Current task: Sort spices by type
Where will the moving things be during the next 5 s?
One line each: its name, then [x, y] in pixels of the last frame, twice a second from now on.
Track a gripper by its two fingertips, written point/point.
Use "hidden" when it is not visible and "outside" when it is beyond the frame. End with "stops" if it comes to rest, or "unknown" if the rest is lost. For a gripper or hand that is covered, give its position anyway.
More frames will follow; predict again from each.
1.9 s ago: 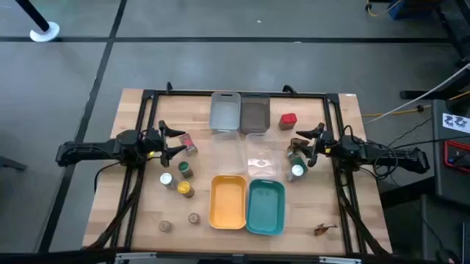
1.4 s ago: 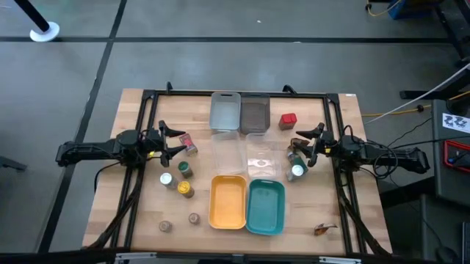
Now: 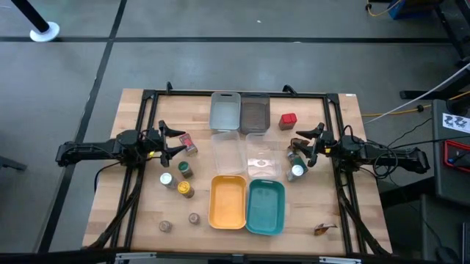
robot's left gripper: [186, 134]/[187, 146] [186, 134]/[187, 146] [183, 128]/[184, 135] [182, 132]/[180, 139] [184, 146]/[184, 155] [183, 155]/[180, 166] [185, 158]/[182, 168] [186, 160]/[183, 169] stops

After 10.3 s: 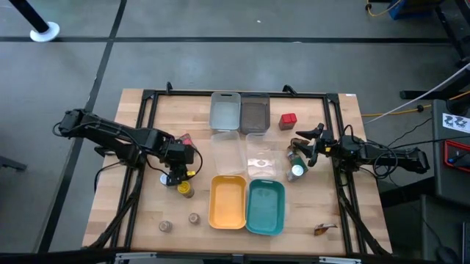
green-capped spice jar: hidden hidden hidden hidden [192, 162] [206, 149] [215, 143] stops
robot's left gripper: [183, 164]/[183, 174] [183, 164]/[182, 174] [183, 165]/[182, 174] [186, 163]/[185, 172] [191, 155]/[190, 164] [205, 138]/[205, 147] [214, 136]/[214, 145] [215, 138]/[215, 146] [216, 135]/[216, 146] [216, 131]/[216, 142] [197, 146]/[197, 158]

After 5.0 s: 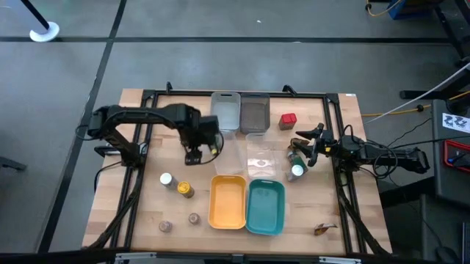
yellow-capped spice jar: [186, 189] [186, 189] [186, 189] hidden hidden hidden hidden hidden hidden hidden [204, 181]
robot's left gripper: [197, 146]/[197, 158] [184, 168]/[184, 180] [184, 179]/[184, 192] [186, 178]/[186, 192] [187, 178]/[187, 191] [186, 177]/[186, 191] [186, 178]/[186, 191] [183, 180]/[183, 192] [183, 181]/[182, 191] [189, 177]/[189, 188] [203, 172]/[202, 183]

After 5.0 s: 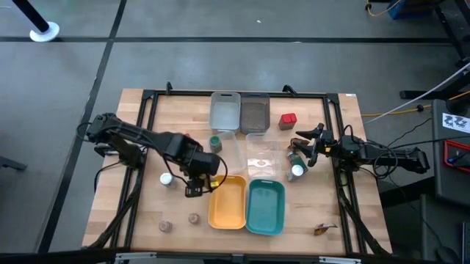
yellow-capped spice jar: [204, 181] [213, 184] [221, 187] stops
robot's left gripper: [203, 172]/[202, 183] [213, 169]/[212, 180] [220, 179]/[219, 190] [217, 181]/[217, 191] [219, 178]/[219, 188] [219, 176]/[219, 188] [218, 173]/[217, 185] [199, 154]/[201, 167] [188, 136]/[198, 144] [180, 142]/[192, 146] [181, 141]/[193, 141]

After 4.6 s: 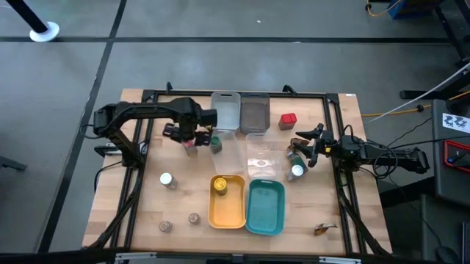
red-lidded rectangular spice container: [188, 144] [188, 144] [188, 144] [188, 143] [188, 143] [195, 135] [207, 121] [219, 108] [229, 108] [234, 117] [235, 122]
robot's left gripper: [182, 142]/[194, 145] [181, 141]/[193, 141] [181, 143]/[193, 142] [181, 144]/[193, 144] [182, 144]/[192, 145] [188, 142]/[194, 143] [195, 126]/[201, 128] [219, 102]/[223, 106] [235, 105]/[237, 111] [239, 114]/[240, 123] [240, 118]/[241, 127]
robot's right gripper: [293, 142]/[296, 133] [293, 142]/[296, 133] [293, 142]/[296, 133] [293, 142]/[296, 133] [293, 142]/[296, 133] [293, 142]/[296, 133] [297, 143]/[297, 133] [295, 136]/[297, 125] [273, 117]/[276, 106] [248, 120]/[248, 108] [247, 129]/[244, 117]

